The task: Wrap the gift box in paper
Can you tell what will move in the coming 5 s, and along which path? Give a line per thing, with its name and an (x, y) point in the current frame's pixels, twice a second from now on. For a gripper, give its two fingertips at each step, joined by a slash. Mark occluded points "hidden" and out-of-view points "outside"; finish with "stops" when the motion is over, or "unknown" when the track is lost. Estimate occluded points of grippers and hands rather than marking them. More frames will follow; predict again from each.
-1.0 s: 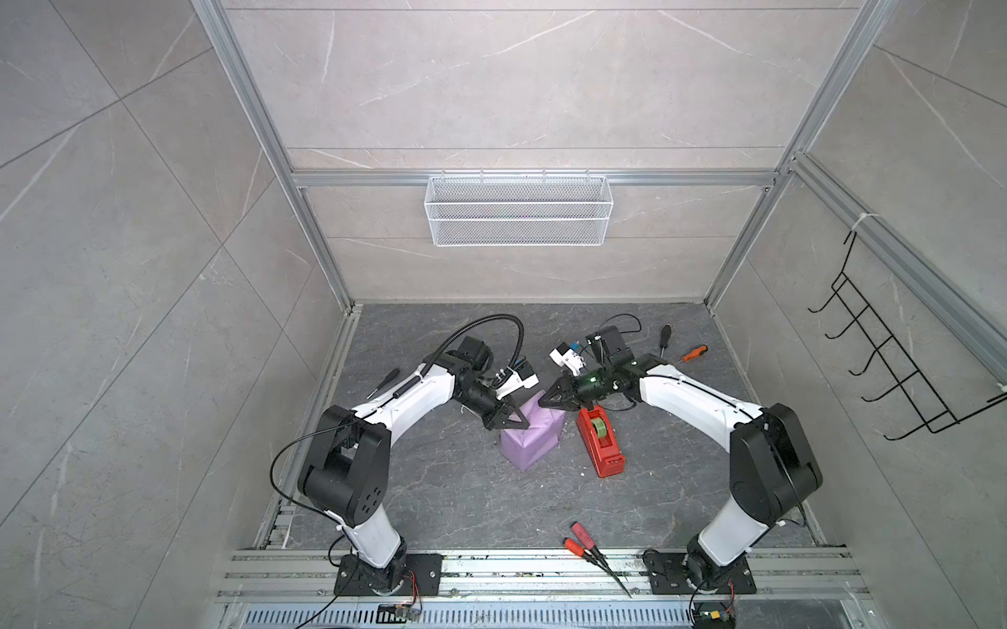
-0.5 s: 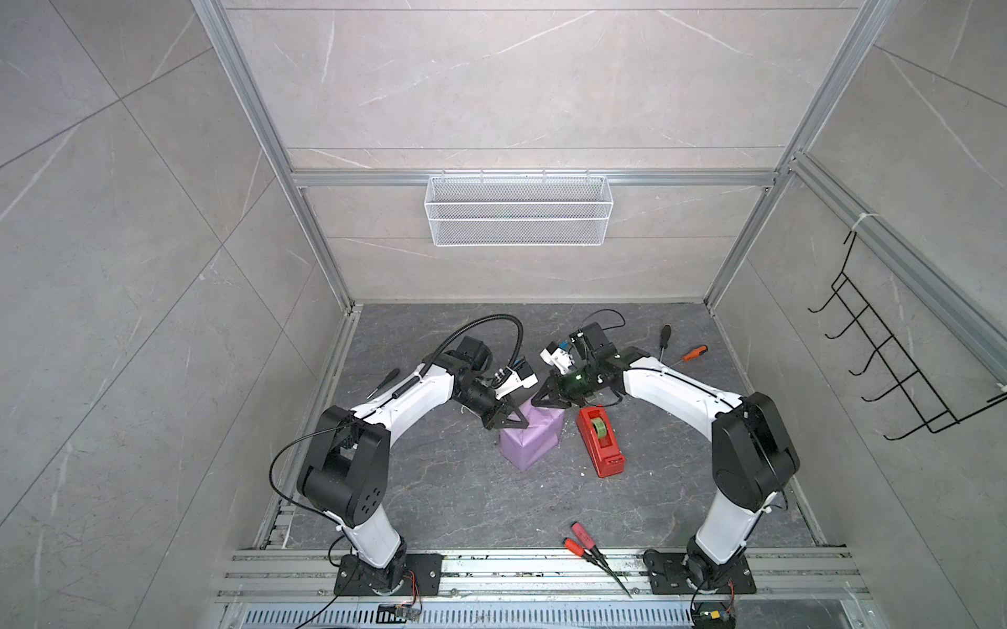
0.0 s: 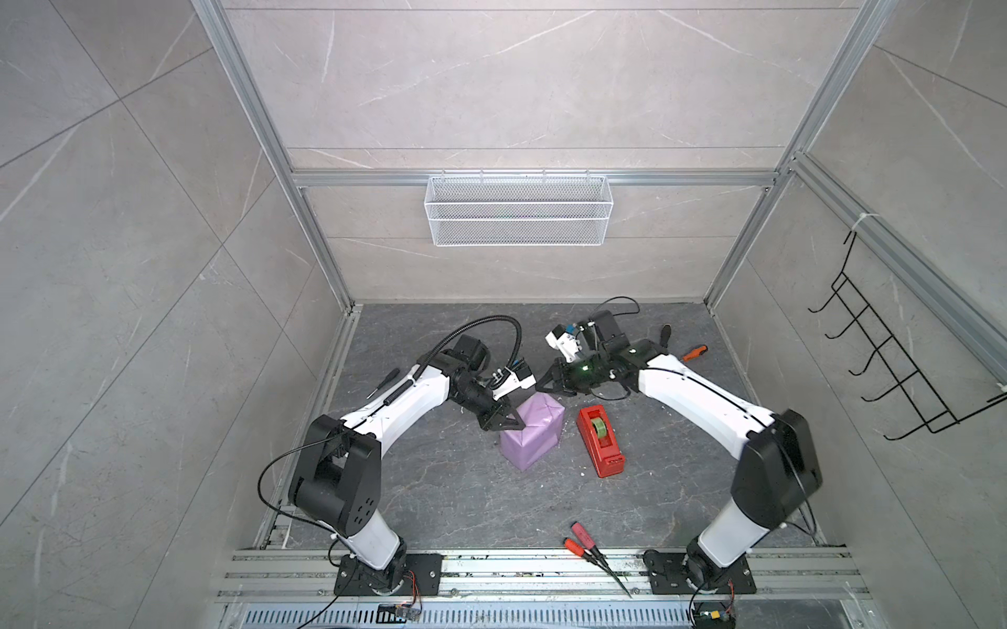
purple wrapped gift box: (532, 431) (527, 428) (508, 408) (494, 390) (498, 388) (484, 385) (464, 385) (447, 389) (455, 383) (479, 407) (504, 435)
robot's left gripper: (520, 422)/(523, 426) (480, 387)/(486, 393) (452, 388)/(462, 393) (439, 375)/(453, 380) (463, 367)/(486, 377) (454, 376)/(478, 387) (416, 391)/(444, 399) (389, 414)/(422, 424) (385, 388)/(418, 393) (427, 383)/(456, 395) (478, 384)/(502, 401)
robot's right gripper: (536, 389)/(537, 389) (553, 431)/(554, 431) (516, 391)/(517, 391) (507, 374)/(507, 374) (523, 389)/(523, 389) (494, 373)/(494, 373) (453, 371)/(453, 371) (445, 390)/(446, 390) (480, 348)/(481, 348) (510, 393)/(510, 393) (534, 456)/(534, 456)

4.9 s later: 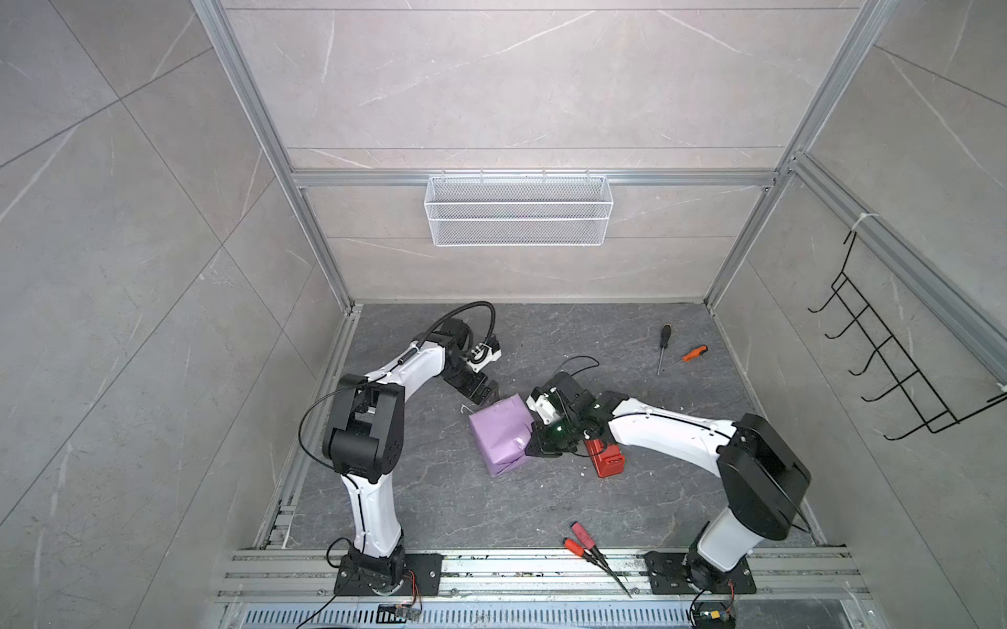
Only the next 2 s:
robot's left gripper: (471, 383)/(495, 400) (465, 362)/(490, 379) (404, 391)/(438, 397) (404, 397)/(438, 405) (404, 390)/(436, 396)
robot's right gripper: (527, 451)/(527, 451) (566, 440)/(566, 440) (619, 381)/(662, 380) (644, 399)/(685, 400) (644, 386)/(683, 390)

